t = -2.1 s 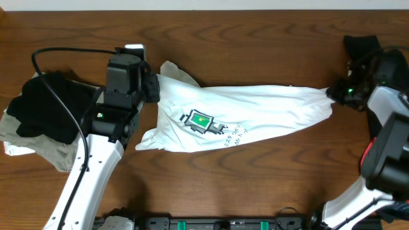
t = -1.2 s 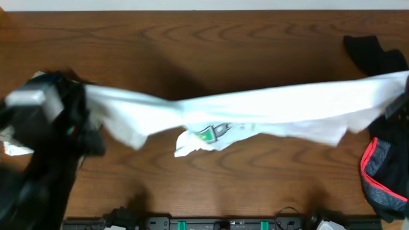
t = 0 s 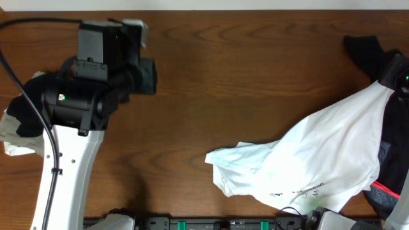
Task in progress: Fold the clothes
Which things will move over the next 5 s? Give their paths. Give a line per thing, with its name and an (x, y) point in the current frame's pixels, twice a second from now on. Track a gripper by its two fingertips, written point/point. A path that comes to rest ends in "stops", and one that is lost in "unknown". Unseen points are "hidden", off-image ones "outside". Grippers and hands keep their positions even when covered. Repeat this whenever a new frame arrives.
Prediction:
white t-shirt with robot print: (313, 158) (313, 158) (313, 158) (313, 158) (313, 158) (313, 158) (313, 158) (295, 144) (267, 122) (258, 126) (262, 136)
robot's left gripper: (148, 67)/(149, 67) (181, 127)/(196, 129) (197, 145)/(212, 144) (201, 154)/(216, 152) (211, 158)/(223, 157) (216, 155)/(225, 155) (221, 154)/(223, 154) (219, 140)/(220, 140) (159, 92)/(160, 92) (127, 112)/(128, 112) (114, 97)/(115, 98)
robot's right gripper: (394, 69)/(394, 69) (390, 69)/(390, 69) (390, 69)/(390, 69) (390, 69)/(390, 69) (390, 69)/(390, 69) (390, 69)/(390, 69) (390, 69)/(390, 69) (390, 69)/(390, 69) (408, 72)/(408, 72) outside outside

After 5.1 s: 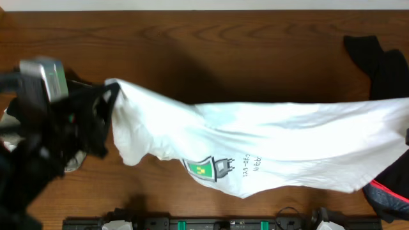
white t-shirt with robot print: (262, 137) (253, 113) (251, 106) (248, 100) (248, 100) (248, 100) (248, 100) (248, 100) (248, 100) (247, 100) (234, 102)
robot's left gripper: (112, 89)/(113, 89) (124, 23)/(125, 23) (161, 5)/(163, 5) (143, 42)/(167, 39) (150, 103)/(168, 101) (164, 129)/(178, 126) (168, 125)/(181, 123) (165, 126)/(179, 125) (169, 122)/(184, 121) (180, 128)/(180, 128) (131, 123)/(131, 123)
robot's right gripper: outside outside (337, 39)/(344, 41) (334, 51)/(349, 56) (327, 102)/(341, 106) (309, 131)/(320, 134) (306, 137)/(318, 141) stops

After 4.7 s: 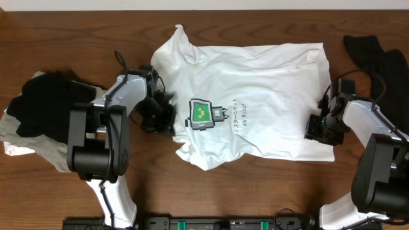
white t-shirt with robot print: (247, 100) (226, 103) (226, 109) (226, 109) (226, 109) (226, 109) (228, 97) (233, 77) (236, 72) stops
robot's left gripper: (172, 134)/(172, 134) (118, 121)/(121, 120) (119, 127)/(131, 122) (159, 122)/(170, 121) (162, 114)/(173, 114) (166, 109)/(174, 109) (170, 88)/(177, 88) (175, 60)/(180, 60) (155, 54)/(181, 57) (159, 122)/(175, 121) (180, 137)/(194, 133)
robot's right gripper: (306, 137)/(318, 141) (306, 136)/(317, 140) (308, 129)/(320, 133) (303, 121)/(314, 125) (306, 101)/(319, 105) (293, 93)/(299, 93) (284, 84)/(291, 83) (282, 59)/(301, 61) (286, 64)/(312, 68) (300, 78)/(331, 83) (299, 88)/(330, 94)

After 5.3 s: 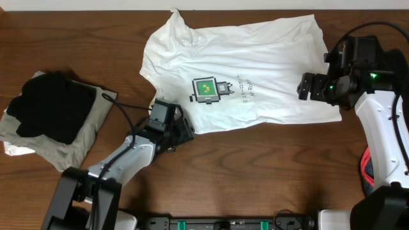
white t-shirt with robot print: (236, 72) (236, 72) (235, 74) (235, 74) (235, 75) (236, 74) (236, 73) (236, 73) (236, 73) (235, 77) (225, 89)
robot's left gripper: (182, 134)/(194, 130) (190, 126)/(191, 126) (178, 83)/(178, 83) (189, 134)/(189, 133) (176, 142)/(177, 142) (185, 119)/(190, 117) (179, 116)/(186, 114) (175, 116)/(182, 113) (178, 108)/(184, 106) (181, 122)/(181, 122) (152, 152)/(153, 152)
robot's right gripper: (299, 88)/(330, 94) (299, 88)/(330, 94) (299, 89)/(330, 94) (299, 89)/(330, 94) (300, 90)/(331, 96) (300, 91)/(331, 96) (300, 91)/(331, 96) (300, 91)/(331, 96) (300, 90)/(331, 96) (300, 91)/(331, 96) (305, 98)/(337, 104)

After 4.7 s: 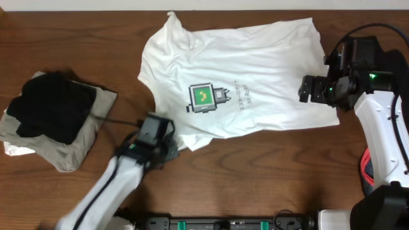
white t-shirt with robot print: (233, 79) (219, 95) (217, 97) stops
robot's left gripper: (171, 147)/(172, 147) (149, 151)/(150, 151) (150, 156)/(151, 156) (150, 155)/(151, 155) (149, 156)/(151, 155) (152, 173)/(169, 167) (162, 169)/(173, 166) (173, 169)/(183, 169) (176, 165)/(186, 166) (177, 163)/(184, 163) (178, 158)/(179, 158)
robot's right gripper: (300, 91)/(331, 96) (310, 103)/(343, 111) (302, 128)/(332, 137) (296, 136)/(324, 146) (308, 138)/(310, 139) (309, 138)/(309, 138) (309, 138)/(309, 138) (308, 138)/(309, 138) (308, 138)/(309, 138) (308, 138)/(309, 138) (308, 143)/(308, 143)

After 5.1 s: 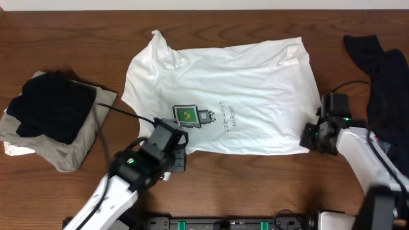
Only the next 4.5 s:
white t-shirt with robot print: (218, 100) (232, 106) (252, 122) (252, 123) (252, 123) (252, 123) (253, 121) (254, 116) (260, 112) (226, 121)
robot's left gripper: (177, 154)/(178, 154) (136, 130)/(137, 130) (154, 148)/(155, 148) (195, 169)/(210, 173) (215, 184)/(230, 191) (214, 177)/(236, 183) (230, 183)/(231, 183) (219, 171)/(220, 171) (156, 102)/(157, 102) (95, 99)/(96, 99)
robot's right gripper: (310, 142)/(310, 142) (358, 105)/(358, 105) (363, 105)/(363, 105) (356, 105)/(356, 105) (356, 105)/(356, 105) (356, 105)/(356, 105) (356, 105)/(356, 105) (356, 105)/(356, 105) (356, 104)/(356, 104) (400, 92)/(400, 92)

